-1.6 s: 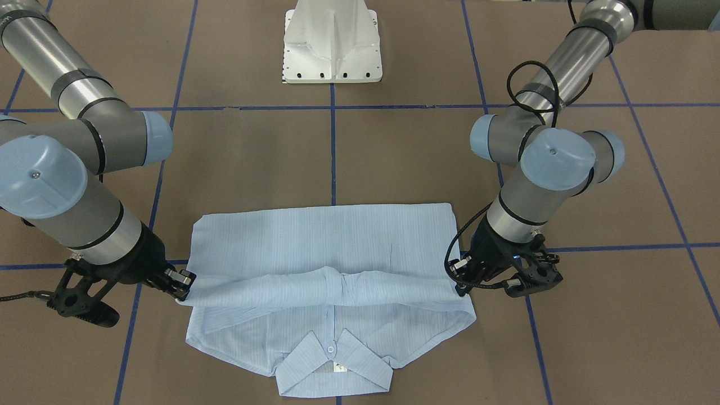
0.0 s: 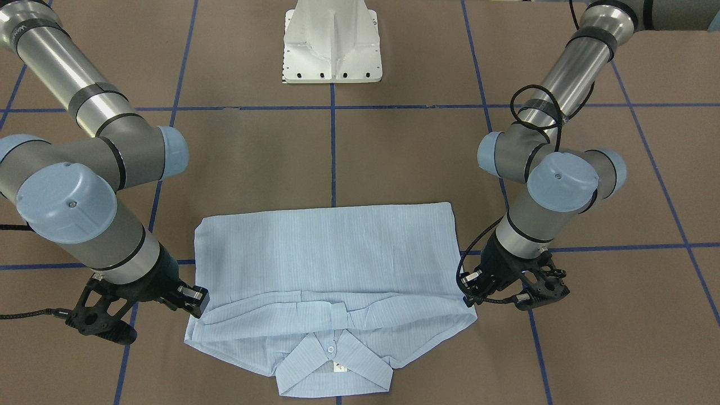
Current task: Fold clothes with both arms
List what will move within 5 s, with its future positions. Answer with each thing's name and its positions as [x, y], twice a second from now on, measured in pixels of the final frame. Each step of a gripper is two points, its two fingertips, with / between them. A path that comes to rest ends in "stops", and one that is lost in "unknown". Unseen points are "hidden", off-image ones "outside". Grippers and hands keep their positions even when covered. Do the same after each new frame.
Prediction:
light blue collared shirt: [328, 289] [328, 289] [328, 289] [328, 289] [328, 289] [319, 276] [298, 245] [268, 202] [248, 170] [248, 166] [248, 163]
robot's left gripper: [472, 302]/[468, 303] [496, 284]/[463, 291] [501, 271]/[464, 278] [501, 270]/[464, 277] [501, 270]/[464, 277] [502, 270]/[464, 277] [503, 257]/[465, 264] [496, 249]/[458, 255] [483, 240]/[445, 244] [421, 192]/[386, 195] [379, 152]/[348, 158]
robot's right gripper: [199, 312]/[180, 306] [207, 304]/[163, 292] [221, 252]/[181, 246] [224, 237]/[189, 232] [214, 232]/[200, 231] [199, 207]/[198, 207] [184, 147]/[184, 147] [192, 66]/[192, 66] [208, 35]/[202, 37] [233, 57]/[203, 68] [231, 69]/[194, 81]

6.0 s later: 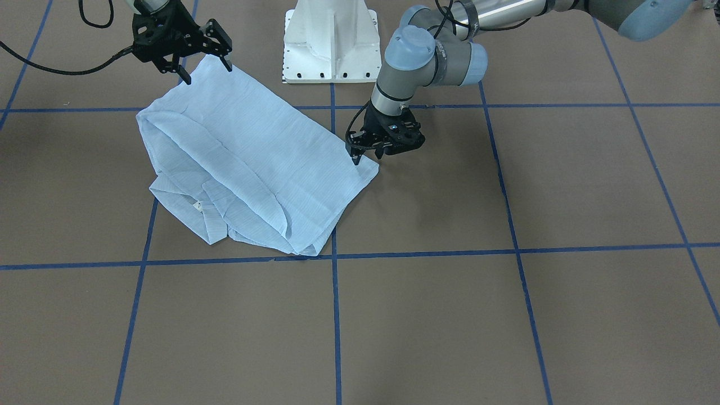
light blue collared shirt: [248, 163] [248, 163] [256, 170] [268, 181] [289, 204] [298, 216] [307, 229] [315, 240] stops
robot's left gripper: [376, 158]/[354, 163] [372, 159]/[354, 163] [361, 164]/[361, 164] [381, 204]/[380, 204] [391, 288]/[391, 288] [404, 324]/[396, 326] [427, 312]/[392, 320] [455, 248]/[416, 253] [457, 221]/[417, 224] stops
robot's right gripper: [230, 70]/[193, 83] [229, 71]/[192, 83] [227, 72]/[189, 84] [223, 78]/[184, 90] [228, 94]/[189, 104] [240, 105]/[201, 115] [262, 130]/[223, 138] [292, 145]/[252, 152] [305, 146]/[269, 155] [304, 145]/[269, 155] [297, 148]/[262, 157]

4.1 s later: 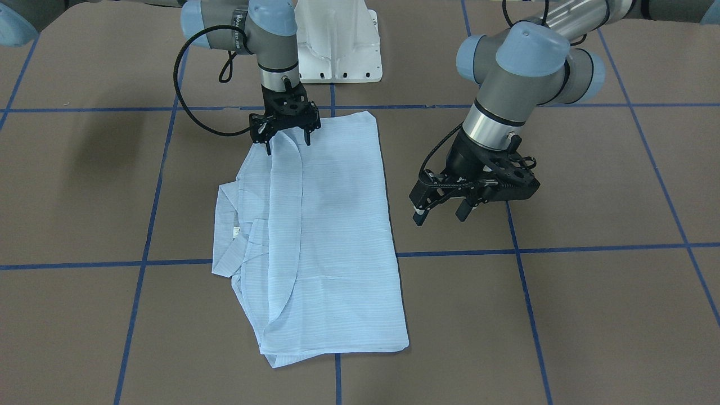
robot's left gripper: [457, 220]/[417, 224] [458, 221]/[418, 224] [457, 220]/[418, 224] [454, 219]/[414, 222] [448, 216]/[408, 218] [440, 206]/[401, 207] [405, 155]/[371, 160] [383, 117]/[354, 123] [379, 117]/[354, 123] [375, 121]/[358, 126] [365, 122]/[361, 123]
robot's right gripper: [306, 145]/[270, 154] [302, 146]/[268, 155] [295, 149]/[260, 158] [266, 158]/[230, 167] [203, 145]/[162, 153] [222, 139]/[181, 148] [247, 123]/[207, 131] [254, 114]/[215, 121] stops

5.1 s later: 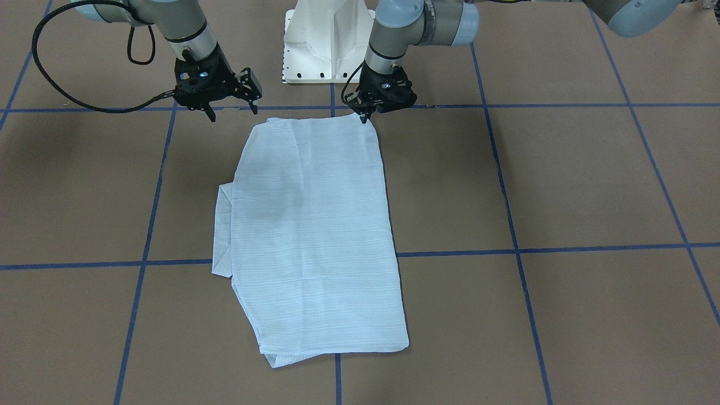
light blue collared shirt: [315, 240] [315, 240] [315, 240] [315, 240] [315, 240] [316, 226] [318, 194] [321, 162] [322, 155] [322, 167] [322, 180]
robot's left gripper: [362, 121]/[362, 121] [361, 120]/[360, 120] [361, 121]/[361, 121] [361, 121]/[360, 121] [361, 121]/[360, 121] [361, 122]/[361, 122] [360, 100]/[359, 101] [367, 44]/[367, 44] [373, 32]/[372, 32] [379, 85]/[379, 85] [385, 149]/[385, 149]
robot's right gripper: [257, 112]/[219, 118] [280, 115]/[246, 111] [295, 130]/[265, 118] [293, 133]/[263, 120] [284, 132]/[271, 126] [282, 125]/[281, 125] [286, 104]/[285, 103] [289, 55]/[288, 55] [289, 53]/[289, 53] [292, 103]/[291, 103] [289, 153]/[288, 153]

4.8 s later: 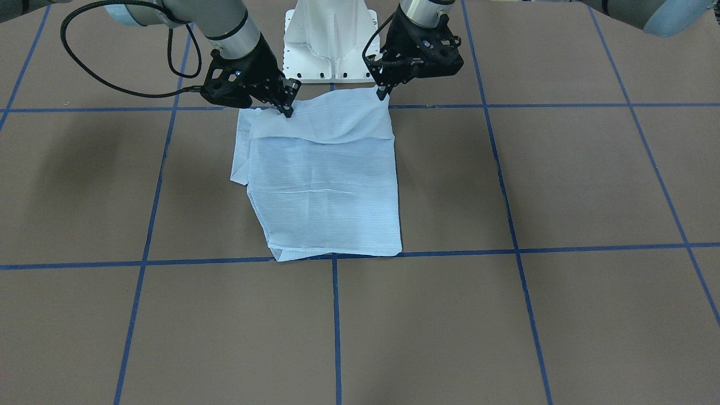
light blue collared shirt: [322, 175] [324, 189] [325, 200] stops
robot's left gripper: [382, 129]/[382, 129] [391, 184]/[390, 184] [388, 211]/[388, 211] [392, 225]/[390, 225] [429, 233]/[396, 241] [453, 219]/[414, 224] [465, 210]/[426, 214] [469, 208]/[430, 212] [500, 196]/[459, 195] [623, 183]/[575, 178] outside/[696, 159]
robot's right gripper: [289, 140]/[288, 140] [291, 187]/[291, 187] [299, 220]/[298, 220] [300, 229]/[295, 228] [305, 229]/[272, 223] [332, 205]/[294, 202] [344, 218]/[305, 220] [341, 259]/[299, 261] [285, 295]/[237, 300] [99, 285]/[44, 297] outside

